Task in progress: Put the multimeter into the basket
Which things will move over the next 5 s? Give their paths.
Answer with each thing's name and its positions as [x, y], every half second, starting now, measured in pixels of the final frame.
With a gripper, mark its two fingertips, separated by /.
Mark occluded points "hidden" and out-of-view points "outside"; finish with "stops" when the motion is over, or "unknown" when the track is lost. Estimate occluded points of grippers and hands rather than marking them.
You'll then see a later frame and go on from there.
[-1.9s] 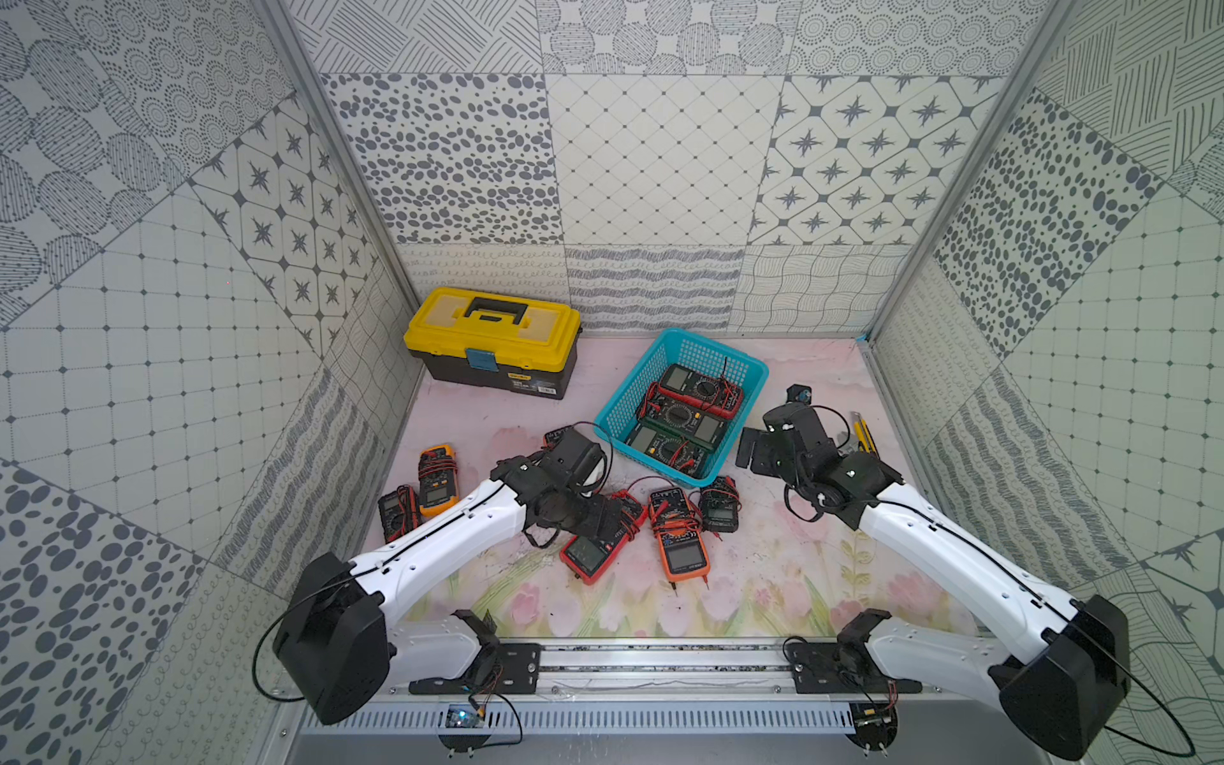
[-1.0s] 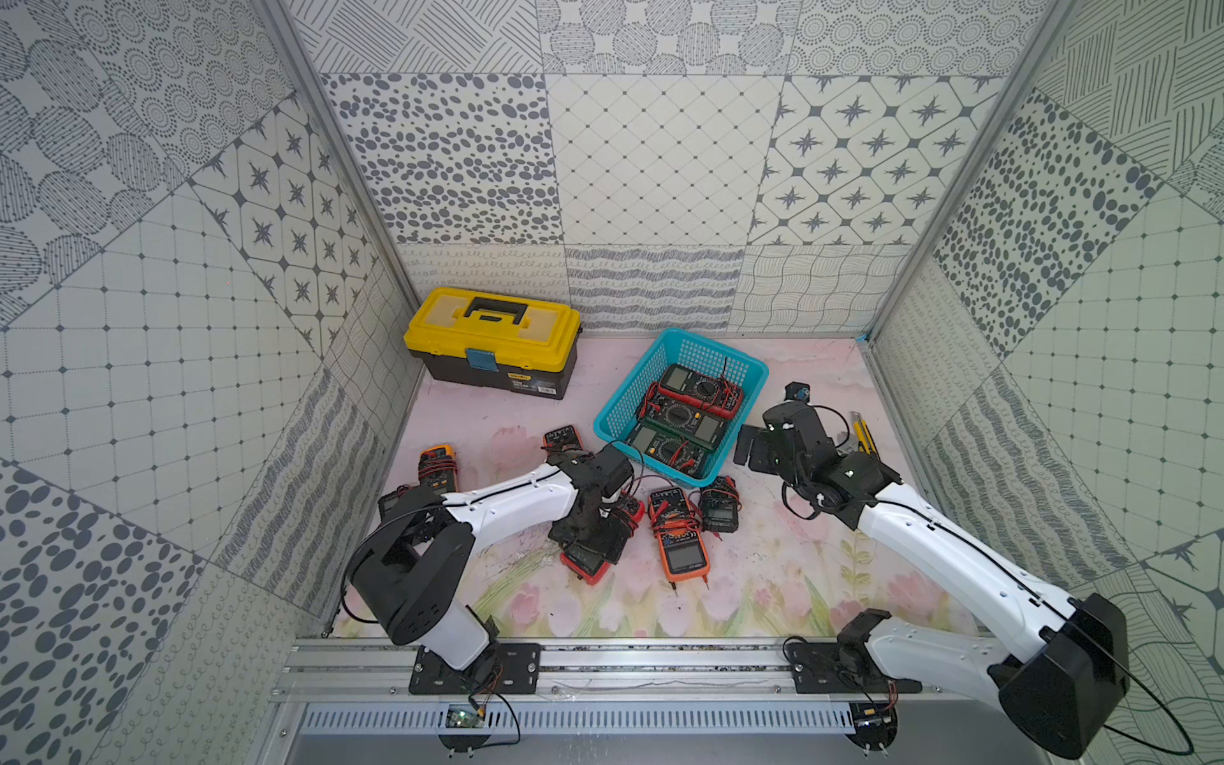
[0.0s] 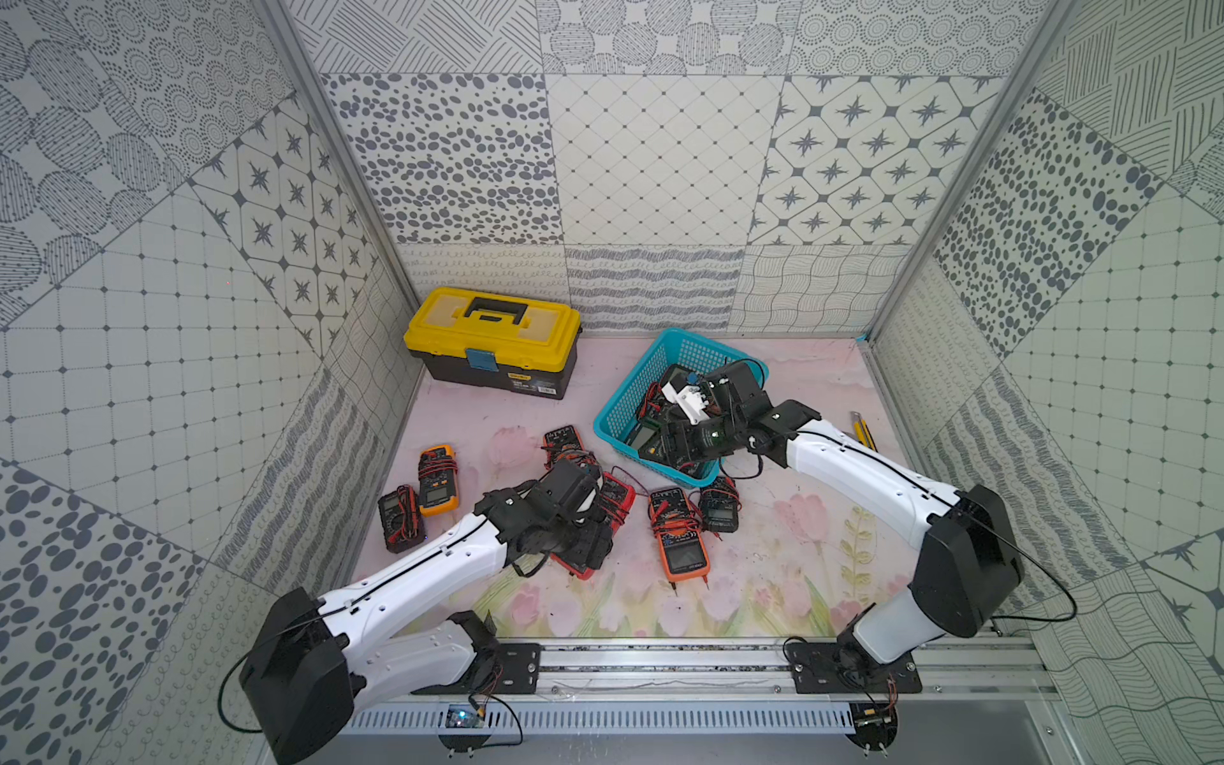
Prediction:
red multimeter: [599, 526] [610, 510] [622, 493] [638, 469] [674, 415] [692, 385] [694, 371] [695, 365] [699, 375] stops
robot's left gripper: [569, 529]/[608, 546] [582, 504]/[617, 530] [589, 493]/[622, 523] [592, 467]/[631, 500] [591, 442]/[634, 473] [588, 446]/[632, 471] stops
robot's right gripper: [641, 455]/[667, 452] [629, 474]/[646, 475] [630, 472]/[636, 472] [638, 454]/[647, 457] [694, 395]/[703, 404] [712, 373]/[722, 384] [710, 357]/[718, 368] [709, 352]/[722, 367] [714, 351]/[741, 374] [717, 362]/[738, 370] [683, 397]/[701, 397]

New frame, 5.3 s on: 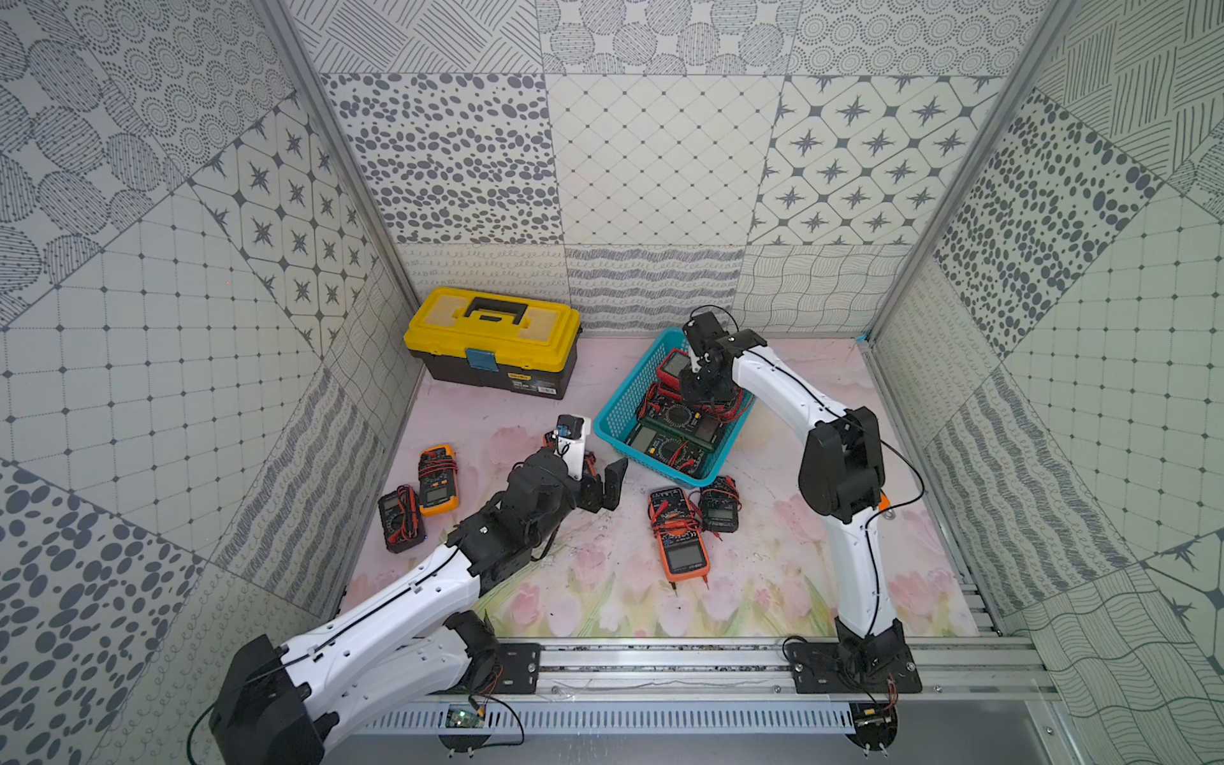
large orange multimeter: [677, 534] [677, 534] [677, 534] [677, 534] [677, 534] [677, 534] [675, 533] [673, 532] [656, 532] [643, 533] [646, 539]
robot's left gripper: [578, 445]/[624, 460] [575, 444]/[621, 457] [573, 446]/[619, 459] [573, 459]/[618, 471] [592, 505]/[634, 522] [605, 536]/[645, 558] [618, 533]/[657, 557] [613, 534]/[653, 559] [598, 538]/[638, 563] [592, 543]/[633, 568] [605, 538]/[644, 566]
robot's right gripper: [687, 400]/[706, 399] [693, 387]/[712, 387] [685, 394]/[711, 392] [681, 428]/[714, 423] [703, 518]/[731, 523] [694, 554]/[720, 563] [678, 549]/[700, 556] [679, 546]/[695, 552] [664, 545]/[677, 551] [655, 532]/[667, 538] [641, 537]/[672, 522]

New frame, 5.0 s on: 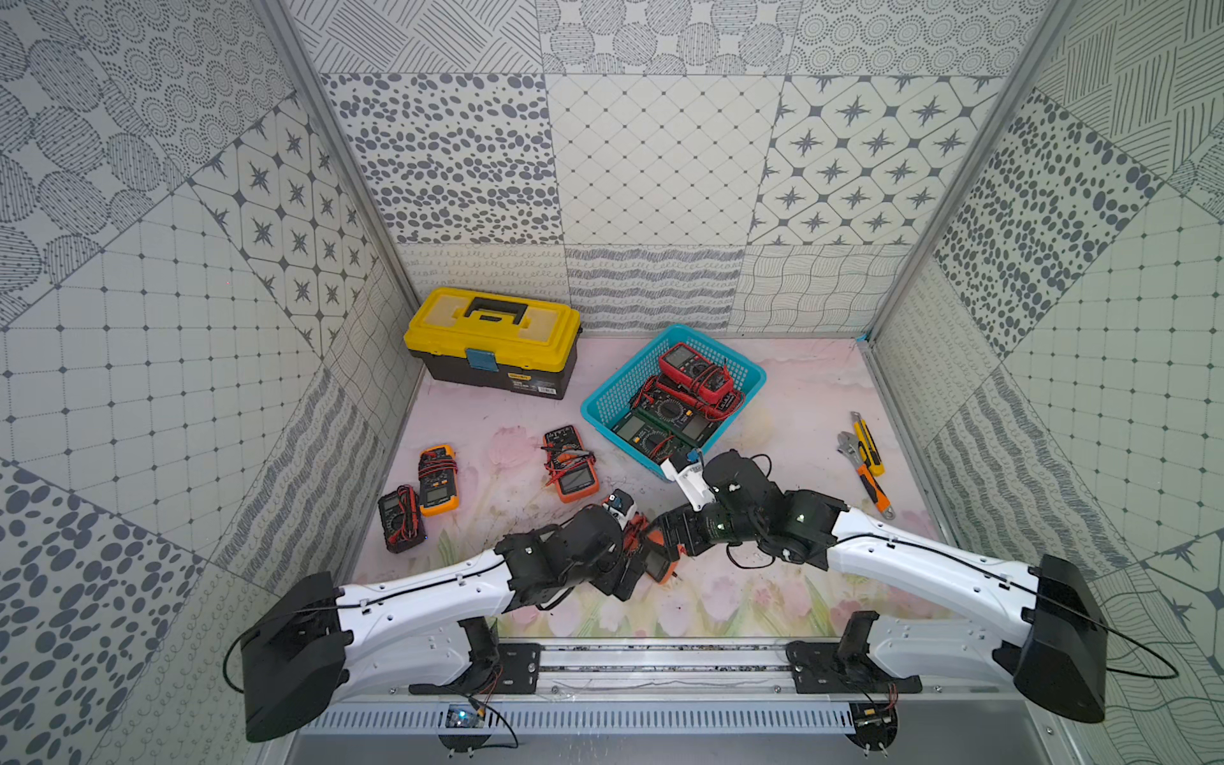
large orange multimeter: [646, 539] [653, 521] [654, 522] [654, 522] [653, 526] [652, 465] [655, 394] [662, 382] [664, 399] stops
robot's left gripper: [605, 538]/[644, 566] [586, 527]/[628, 544] [568, 520]/[613, 526] [564, 527]/[609, 532] [564, 526]/[609, 530] [542, 514]/[588, 511] [528, 506]/[576, 501] [529, 502]/[577, 496] [522, 494]/[569, 482] [519, 490]/[565, 474] [522, 485]/[567, 469]
robot's right gripper: [641, 537]/[672, 522] [657, 547]/[691, 514] [650, 546]/[680, 510] [652, 541]/[683, 506] [649, 549]/[674, 516] [642, 510]/[666, 472] [656, 405]/[683, 375] [659, 414]/[680, 386] [663, 431]/[683, 404] [663, 427]/[684, 401] [656, 401]/[682, 371]

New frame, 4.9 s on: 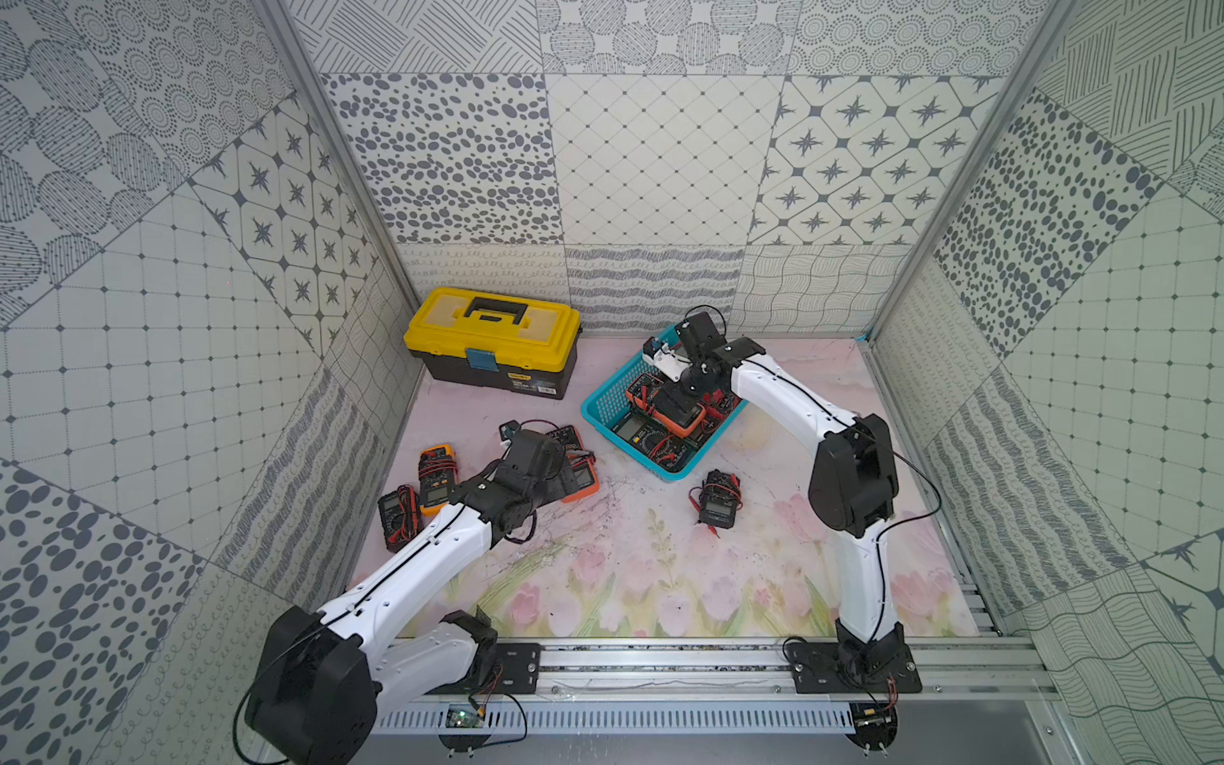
small orange multimeter: [570, 463] [570, 463] [572, 465] [573, 466] [572, 465] [572, 463] [596, 439] [635, 400] [648, 404] [660, 407] [673, 411]
robot's left gripper: [521, 486]/[566, 470] [531, 482]/[576, 467] [550, 473]/[593, 460] [552, 475]/[594, 463] [557, 474]/[591, 463] [550, 480]/[584, 460] [571, 454]/[607, 435] [617, 417]/[652, 398] [641, 402]/[677, 383] [646, 405]/[680, 383] [639, 422]/[670, 398]
robot's right gripper: [658, 410]/[683, 381] [672, 379]/[709, 352] [680, 382]/[721, 362] [671, 384]/[711, 363] [670, 386]/[711, 366] [674, 392]/[715, 372] [684, 390]/[727, 372] [705, 380]/[753, 369] [717, 378]/[766, 372] [723, 376]/[772, 373] [732, 378]/[782, 376]

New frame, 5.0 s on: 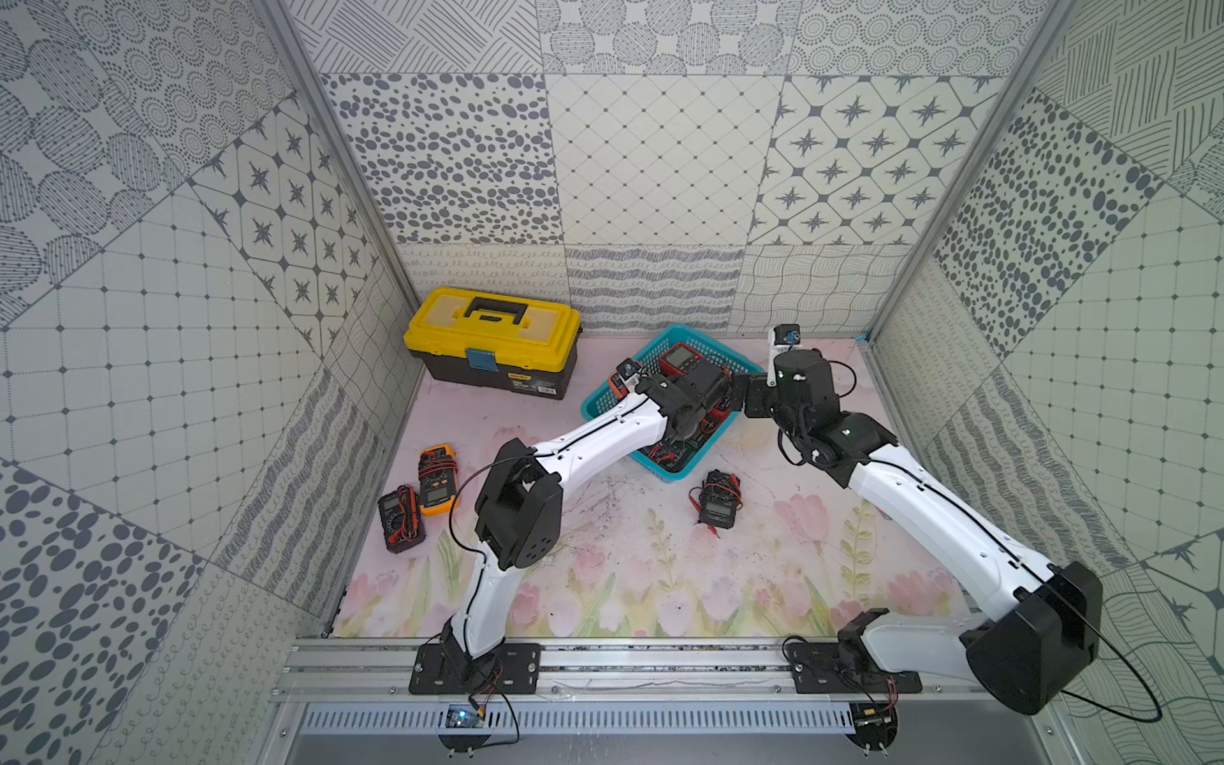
small orange multimeter: [673, 411] [671, 418] [669, 423] [669, 424] [669, 425] [667, 426] [660, 427] [655, 428] stops
robot's left gripper: [639, 422]/[670, 398] [633, 434]/[663, 409] [641, 444]/[668, 418] [646, 445]/[669, 416] [646, 443]/[668, 414] [638, 442]/[666, 409] [627, 441]/[659, 410] [614, 432]/[649, 403] [560, 439]/[597, 408] [566, 464]/[606, 441] [594, 456]/[633, 436]
robot's right gripper: [732, 378]/[782, 376] [732, 377]/[782, 376] [733, 381]/[782, 379] [739, 381]/[789, 381] [747, 366]/[800, 369] [743, 369]/[794, 372] [738, 371]/[788, 372] [729, 381]/[774, 378] [680, 408]/[702, 400] [669, 425]/[683, 420] [667, 424]/[675, 422]

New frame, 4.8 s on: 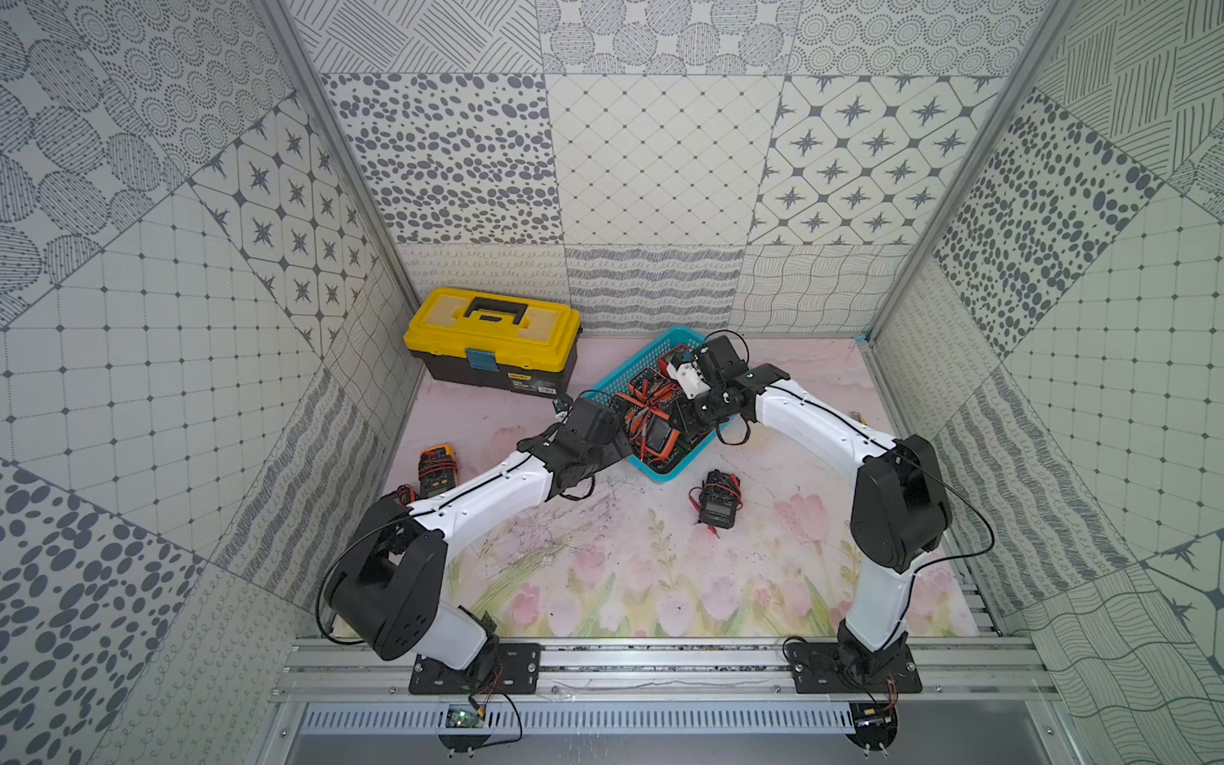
small black multimeter: [717, 499] [717, 499] [717, 499] [717, 499] [717, 499] [717, 499] [717, 499] [730, 487] [727, 414] [711, 377] [709, 363]
robot's left gripper: [583, 459]/[623, 438] [606, 453]/[644, 434] [612, 451]/[650, 432] [610, 451]/[648, 432] [587, 450]/[625, 430] [568, 457]/[607, 436] [568, 459]/[608, 439] [566, 459]/[606, 439] [561, 455]/[601, 434] stops
robot's right gripper: [669, 426]/[677, 423] [669, 427]/[677, 425] [672, 438]/[677, 437] [661, 456]/[686, 449] [701, 467]/[747, 459] [698, 497]/[743, 500] [702, 503]/[738, 506] [716, 495]/[751, 493] [721, 416]/[755, 405] [695, 392]/[724, 375] [702, 370]/[728, 355]

